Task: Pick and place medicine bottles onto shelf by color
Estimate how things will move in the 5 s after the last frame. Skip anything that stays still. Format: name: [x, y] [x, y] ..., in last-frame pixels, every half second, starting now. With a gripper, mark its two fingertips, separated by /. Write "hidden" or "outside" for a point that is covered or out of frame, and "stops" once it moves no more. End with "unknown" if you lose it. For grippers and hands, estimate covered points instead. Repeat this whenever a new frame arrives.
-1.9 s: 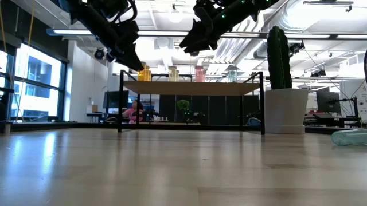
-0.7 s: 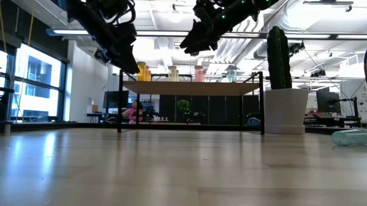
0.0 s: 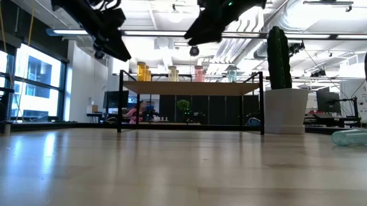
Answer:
robot's left gripper: [126, 59]/[129, 57] [124, 49]/[124, 42] [107, 46]/[103, 32] [72, 47]/[63, 28] [6, 48]/outside outside outside outside outside outside outside
robot's right gripper: [185, 37]/[188, 44] [211, 37]/[211, 46] [227, 37]/[224, 50] [216, 4]/[213, 24] outside/[199, 17] [199, 1]/[197, 21] [201, 5]/[199, 24] [200, 6]/[198, 25] [197, 9]/[197, 28] stops

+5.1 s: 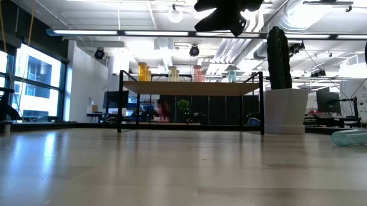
pale yellow medicine bottle: hidden hidden hidden [85, 107] [149, 76] [176, 58] [186, 50] [194, 44] [194, 43] stops
robot's left gripper: outside outside outside [71, 132]/[72, 125] [166, 85]/[172, 75] [187, 66]/[192, 57] [198, 55]/[202, 45] [198, 55]/[202, 46] [199, 53]/[203, 44] [201, 51]/[204, 43] [201, 55]/[204, 44]
robot's right gripper: [198, 10]/[197, 28] [197, 12]/[197, 30] [198, 16]/[195, 29] [206, 15]/[195, 24] [202, 47]/[186, 41] [192, 38]/[178, 21] [189, 43]/[178, 21] [186, 45]/[179, 30] [187, 46]/[180, 33] [186, 45]/[181, 36] [186, 46]/[182, 36]

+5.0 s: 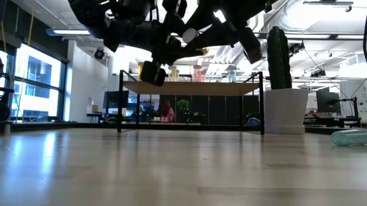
pale yellow medicine bottle: [196, 42] [196, 42] [196, 40] [194, 38] [197, 15] hidden hidden hidden [178, 22] [175, 47] [173, 66]
robot's left gripper: [201, 54]/[204, 44] [201, 56]/[204, 45] [200, 60]/[204, 42] [201, 50]/[202, 31] [198, 47]/[197, 33] [194, 24]/[192, 10] [177, 17]/[178, 8] [157, 14]/[156, 5] [146, 33]/[146, 26] [143, 41]/[145, 36] [143, 42]/[144, 38]
robot's right gripper: [186, 46]/[182, 36] [186, 45]/[182, 36] [186, 44]/[182, 35] [184, 41]/[181, 33] [186, 6]/[185, 2] outside outside outside [170, 15]/[172, 18] [168, 45]/[173, 46] [168, 59]/[173, 61]

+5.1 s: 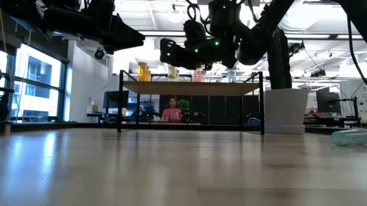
robot's left gripper: [143, 42]/[144, 38] [143, 42]/[144, 38] [143, 43]/[144, 39] [143, 43]/[144, 39] [143, 43]/[144, 39] [143, 43]/[144, 39] [143, 43]/[144, 38] [144, 41]/[144, 36] [144, 34]/[142, 24] [138, 18]/[133, 4] [132, 11]/outside
robot's right gripper: [166, 60]/[172, 61] [165, 65]/[170, 66] [165, 65]/[170, 66] [165, 66]/[170, 67] [163, 66]/[172, 67] [164, 61]/[172, 63] [165, 38]/[174, 39] [174, 29]/[182, 30] [199, 22]/[204, 25] [247, 18]/[249, 28] [351, 13]/[337, 28]

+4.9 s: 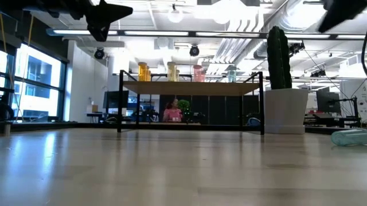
robot's left gripper: [133, 12]/outside [131, 10]/outside [132, 12]/outside [132, 15]/[129, 0] [133, 16]/[129, 1] [133, 16]/[130, 2] [133, 16]/[130, 2] [133, 16]/[129, 2] [133, 16]/[130, 2] [133, 16]/[129, 2] [131, 23]/[127, 10]
robot's right gripper: [328, 18]/[319, 31] outside outside outside outside outside outside outside outside outside outside

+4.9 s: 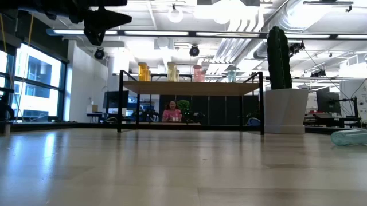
pink medicine bottle: hidden [274, 65] [234, 56] [202, 48] [198, 48] [198, 58] [199, 68] [200, 72] [203, 63] [204, 60] [203, 66]
robot's left gripper: [132, 19]/[128, 5] [128, 36]/[124, 26] [134, 46]/[131, 40] [140, 55]/[141, 52] [141, 59]/[144, 59] stops
robot's right gripper: outside [311, 55]/[302, 64] [221, 50]/[221, 56] [202, 42]/[203, 45] [198, 35]/[199, 38] [196, 55]/[197, 57] [197, 67]/[198, 69] [200, 70]/[202, 71] [201, 59]/[203, 61] [203, 52]/[204, 54] [202, 60]/[204, 63]

